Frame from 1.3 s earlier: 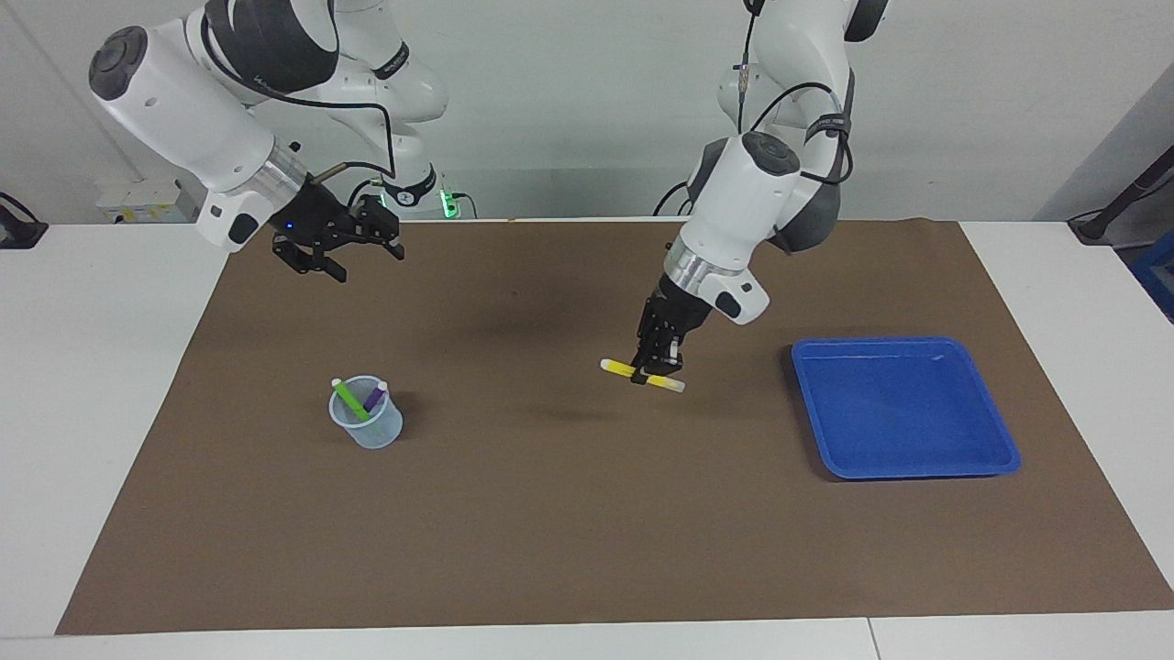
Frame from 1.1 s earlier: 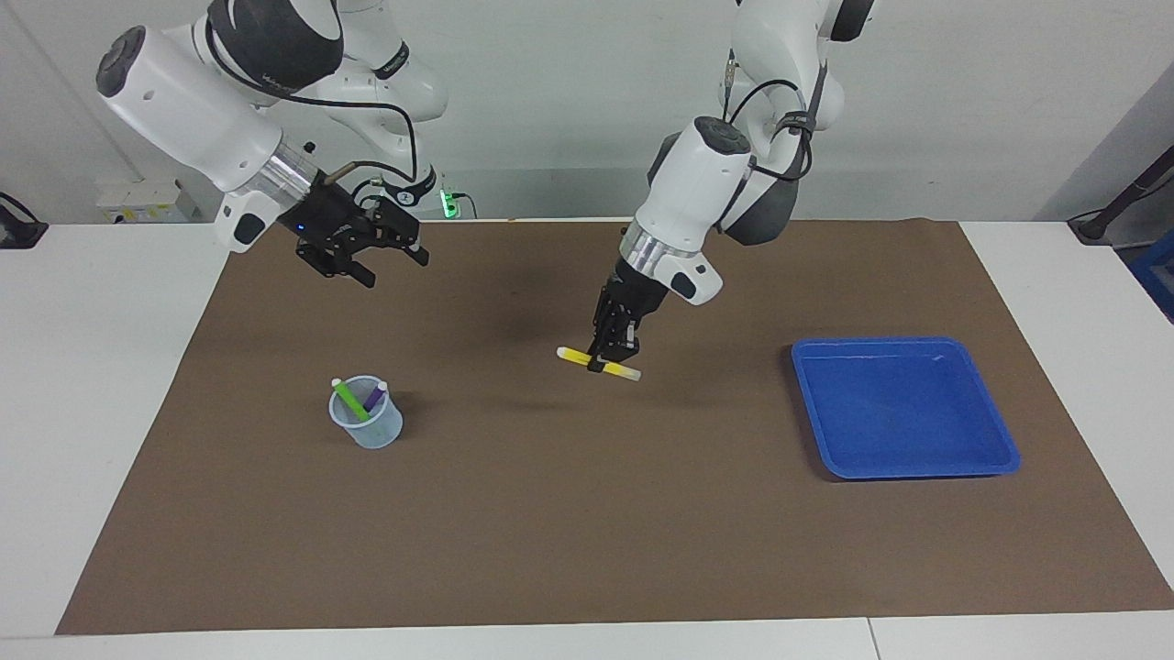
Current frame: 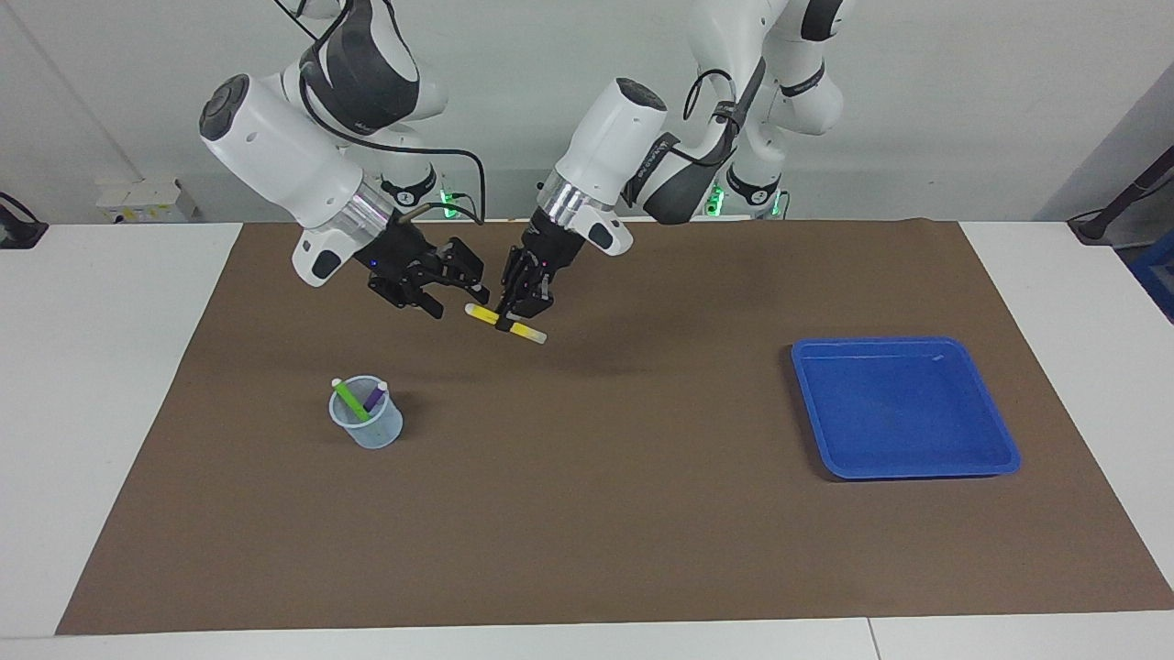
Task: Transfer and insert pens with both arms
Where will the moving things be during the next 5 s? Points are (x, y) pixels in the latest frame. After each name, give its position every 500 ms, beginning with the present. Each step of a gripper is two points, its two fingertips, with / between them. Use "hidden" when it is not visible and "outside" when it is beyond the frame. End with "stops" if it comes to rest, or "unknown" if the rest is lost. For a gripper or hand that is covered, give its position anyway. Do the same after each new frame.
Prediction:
yellow pen: (504, 323) (489, 314) (483, 312) (482, 313) (479, 313) (468, 316) (447, 320) (389, 343) (350, 392) (350, 396) (357, 412)
robot's left gripper: (495, 328)/(493, 321) (480, 321)/(478, 314) (477, 319)/(475, 313) (476, 319)/(473, 313) (473, 319)/(470, 313) (477, 323)/(469, 306) (517, 341)/(500, 307) (652, 392)/(630, 353) (774, 370)/(772, 329) (866, 322)/(883, 289) (868, 280)/(915, 261)
robot's right gripper: (445, 312)/(486, 299) (453, 312)/(482, 303) (446, 309)/(472, 301) (449, 308)/(468, 302) (456, 304)/(466, 300) (451, 305)/(461, 301) (427, 311)/(437, 308) (345, 339)/(358, 336) (332, 381)/(345, 378) (334, 396)/(352, 391) (306, 386)/(366, 371)

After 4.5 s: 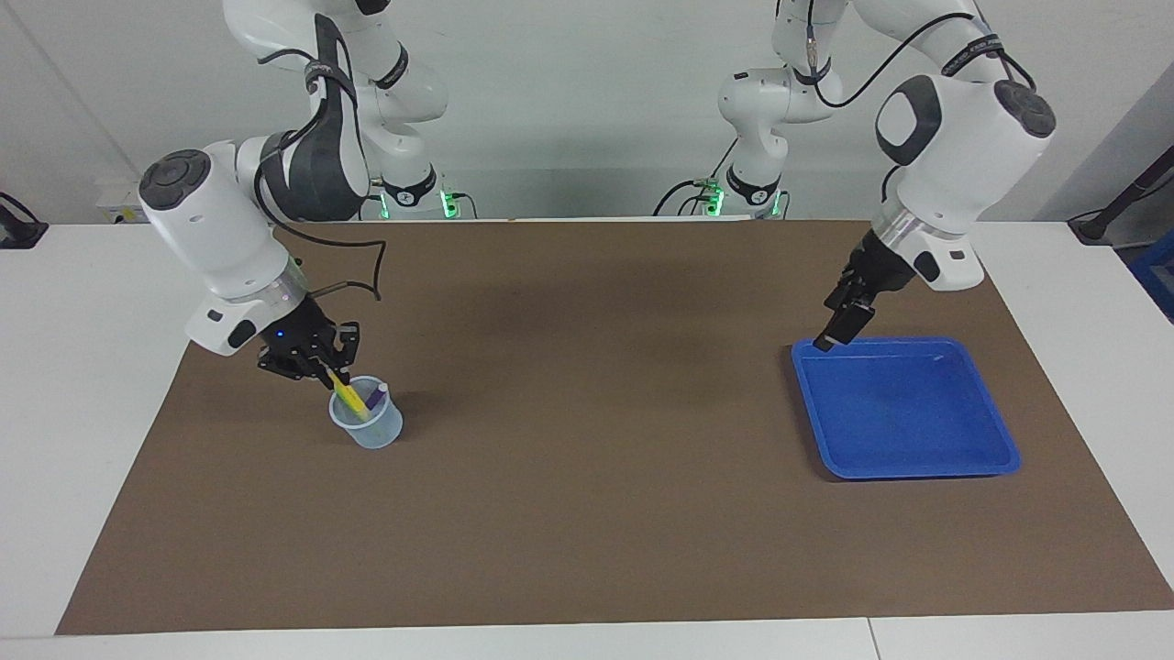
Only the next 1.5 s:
yellow pen: (350, 396) (357, 412) stops
robot's left gripper: (867, 321)/(885, 288) (868, 279)/(915, 260) (859, 270)/(916, 261) (837, 265)/(895, 261)
robot's right gripper: (334, 396)/(353, 391) (306, 385)/(366, 370) (275, 320)/(340, 307) (250, 296)/(318, 286)

